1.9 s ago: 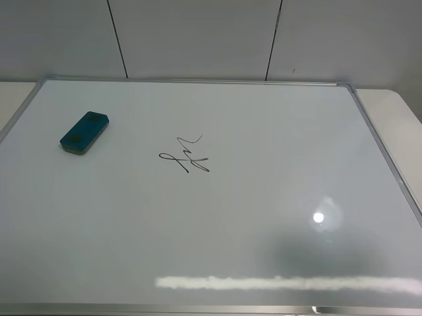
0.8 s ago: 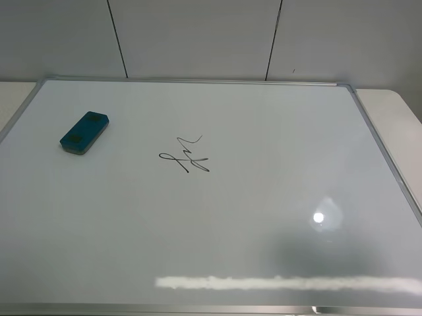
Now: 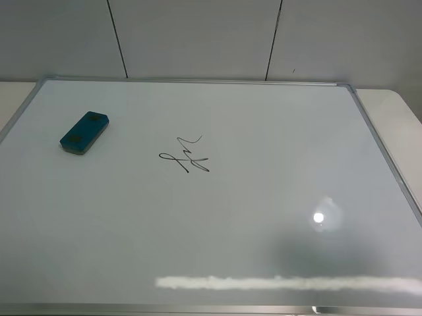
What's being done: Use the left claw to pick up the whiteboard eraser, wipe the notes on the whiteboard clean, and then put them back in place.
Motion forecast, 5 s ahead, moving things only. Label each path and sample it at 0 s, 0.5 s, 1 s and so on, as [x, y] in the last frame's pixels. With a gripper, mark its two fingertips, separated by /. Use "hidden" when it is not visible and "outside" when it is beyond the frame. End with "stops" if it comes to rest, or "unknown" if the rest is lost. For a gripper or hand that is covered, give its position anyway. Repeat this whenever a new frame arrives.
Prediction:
black robot gripper: outside outside outside outside outside outside outside [0, 99]/[33, 103] [18, 109]/[52, 114] [37, 120]/[72, 125] [55, 131]/[93, 137]

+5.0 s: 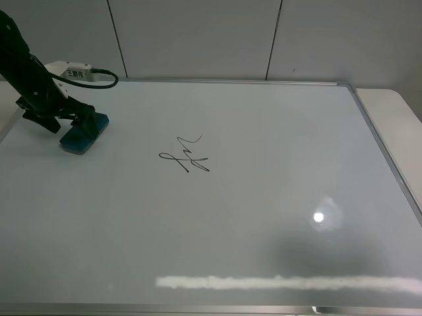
blue whiteboard eraser: [84, 132] [84, 132] [84, 132] [78, 132] [83, 120] [120, 126] [125, 146] [159, 164] [194, 182] [207, 190] [188, 164]
black robot gripper: [57, 132]/[94, 138] [71, 129]/[107, 136] [75, 130]/[98, 137] [69, 130]/[94, 136] [73, 118]/[100, 122] [110, 125]/[136, 129] [114, 144]/[140, 148] [149, 161]/[175, 167] [184, 177]/[211, 186] [198, 184]/[226, 194] [179, 159]/[204, 169]

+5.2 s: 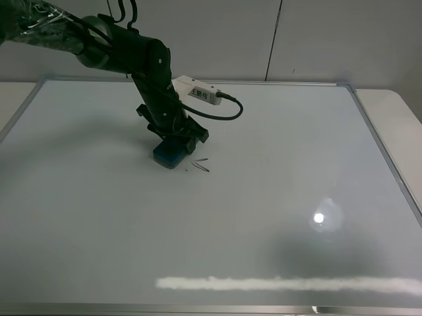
blue whiteboard eraser: [177, 147] [163, 135] [192, 155] [201, 162] [187, 153] [148, 132] [123, 147] [84, 151] [54, 145] [50, 142] [48, 147]
black robot gripper: [167, 144]/[191, 153] [155, 131]/[177, 140] [184, 150]/[207, 162] [193, 158]/[216, 170] [179, 149]/[201, 159] [138, 130]/[161, 137] [112, 146]/[139, 151] [74, 150]/[103, 155] [43, 145]/[73, 148] [39, 142]/[68, 145] [36, 146]/[66, 149]

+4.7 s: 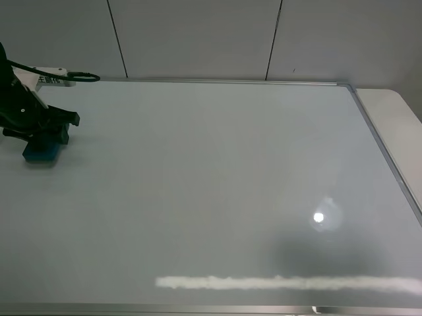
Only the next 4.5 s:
blue whiteboard eraser: [46, 142] [49, 150] stops
black robot gripper: [35, 142]/[65, 144] [38, 149]/[67, 153] [34, 147]/[70, 151] [25, 143]/[76, 145] outside outside outside outside outside outside

